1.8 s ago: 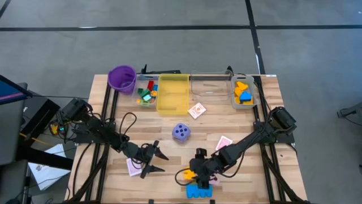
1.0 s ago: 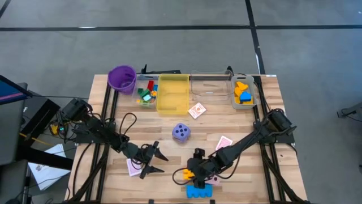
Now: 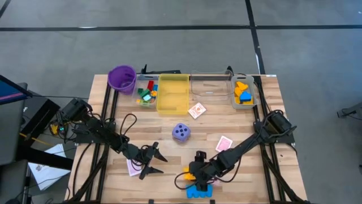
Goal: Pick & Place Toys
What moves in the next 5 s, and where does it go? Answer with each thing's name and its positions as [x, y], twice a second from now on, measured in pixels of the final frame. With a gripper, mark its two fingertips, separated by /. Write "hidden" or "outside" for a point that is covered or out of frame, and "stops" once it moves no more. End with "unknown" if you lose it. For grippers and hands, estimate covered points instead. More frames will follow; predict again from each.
yellow toy block: [189, 173] [190, 173] [189, 172] [188, 171] [187, 169] [186, 171] [186, 174] [187, 174] [187, 173] hidden [214, 121]
robot's right gripper: [191, 180]/[191, 167] [193, 179]/[193, 166] [192, 177]/[193, 164] [189, 176]/[192, 164] [187, 174]/[192, 160] [188, 178]/[192, 163] [185, 179]/[189, 167] [185, 180]/[186, 168] [185, 167]/[186, 154] [187, 151]/[189, 138] [211, 126]/[216, 113]

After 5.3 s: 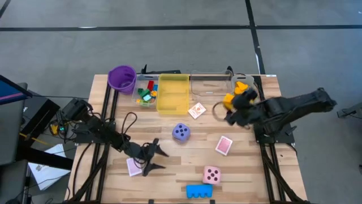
yellow toy block: [230, 101] [242, 90] [242, 93] [241, 98] stops
robot's left gripper: [169, 157]/[166, 168] [175, 135]/[175, 145] [175, 130]/[176, 139] [177, 137]/[177, 146] [180, 154]/[179, 166] [184, 173]/[184, 185] [190, 181]/[189, 193] [188, 186]/[187, 198] [189, 177]/[189, 188] [189, 180]/[188, 191] [189, 185]/[187, 196]
robot's right gripper: [224, 105]/[233, 95] [242, 91]/[253, 88] [242, 89]/[257, 86] [217, 108]/[225, 98] [205, 146]/[212, 133] [195, 158]/[201, 145] stops

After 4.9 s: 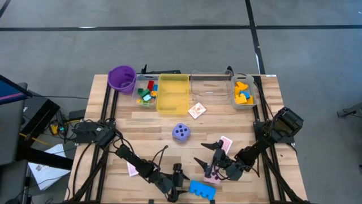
long blue toy block: [203, 190] [203, 190] [204, 190] [204, 190] [204, 190] [204, 190] [204, 189] [205, 189] [203, 189] [198, 183] [188, 171]
robot's left gripper: [189, 182]/[187, 193] [191, 185]/[189, 196] [192, 183]/[190, 196] [194, 182]/[191, 199] [198, 182]/[195, 199] [197, 179]/[195, 195] [197, 178]/[196, 192] [197, 179]/[196, 191] [195, 179]/[194, 191] [191, 173]/[189, 185] [177, 163]/[177, 176]

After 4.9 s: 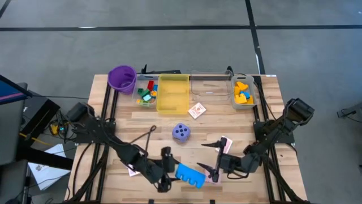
long blue toy block: [190, 176] [180, 153] [182, 154] [183, 155] [184, 155] [184, 154] [196, 131] [207, 104] [234, 72] [248, 81] [252, 83]
robot's left gripper: [181, 166]/[181, 179] [170, 147]/[172, 158] [174, 148]/[175, 158] [175, 149]/[175, 160] [175, 149]/[176, 159] [175, 147]/[176, 159] [164, 141]/[163, 154] [164, 131]/[166, 143] [161, 124]/[164, 135] stops
robot's right gripper: [197, 162]/[201, 145] [197, 171]/[199, 152] [193, 168]/[195, 150] [192, 165]/[194, 149] [192, 162]/[193, 152] [193, 159]/[194, 152] [201, 139]/[205, 134] [210, 112]/[215, 109] [235, 81]/[241, 79] [248, 86]/[253, 85] [253, 89]/[258, 88]

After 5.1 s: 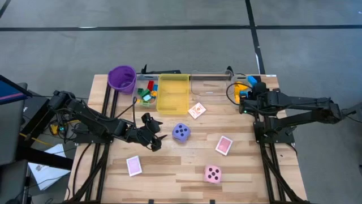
long blue toy block: [253, 84] [250, 85] [247, 87] stops
robot's left gripper: [163, 124]/[167, 135] [163, 124]/[167, 135] [164, 124]/[168, 135] [169, 128]/[172, 139] [168, 143]/[168, 155] [167, 132]/[170, 144] [168, 123]/[173, 134] [170, 124]/[173, 136] [170, 121]/[172, 134] [179, 121]/[179, 133] [193, 125]/[193, 137]
robot's right gripper: [253, 89]/[259, 88] [246, 87]/[254, 86] [233, 98]/[241, 93] [209, 134]/[213, 127] [193, 159]/[196, 152] [190, 159]/[193, 153] [190, 160]/[193, 153] [186, 156]/[188, 149] [184, 147]/[188, 135] [184, 136]/[189, 123] [196, 138]/[202, 124]

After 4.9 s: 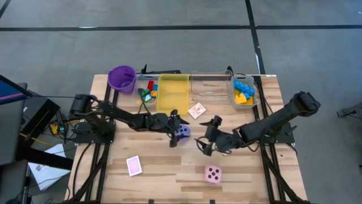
purple foam die: [181, 133] [180, 133] [172, 132] [169, 133] stops
robot's left gripper: [189, 124]/[190, 136] [197, 131]/[197, 142] [184, 125]/[185, 136] [182, 120]/[184, 131] [167, 109]/[170, 121] [158, 103]/[162, 115] [158, 112]/[162, 123] [155, 119]/[159, 129] [157, 123]/[161, 133] [162, 125]/[165, 135] [161, 127]/[164, 137]
robot's right gripper: [195, 139]/[200, 124] [196, 139]/[202, 125] [195, 139]/[202, 125] [189, 137]/[194, 122] [179, 146]/[179, 132] [180, 145]/[181, 131] [184, 143]/[186, 130] [178, 145]/[180, 133] [179, 142]/[181, 130] [176, 140]/[179, 128] [174, 137]/[177, 125]

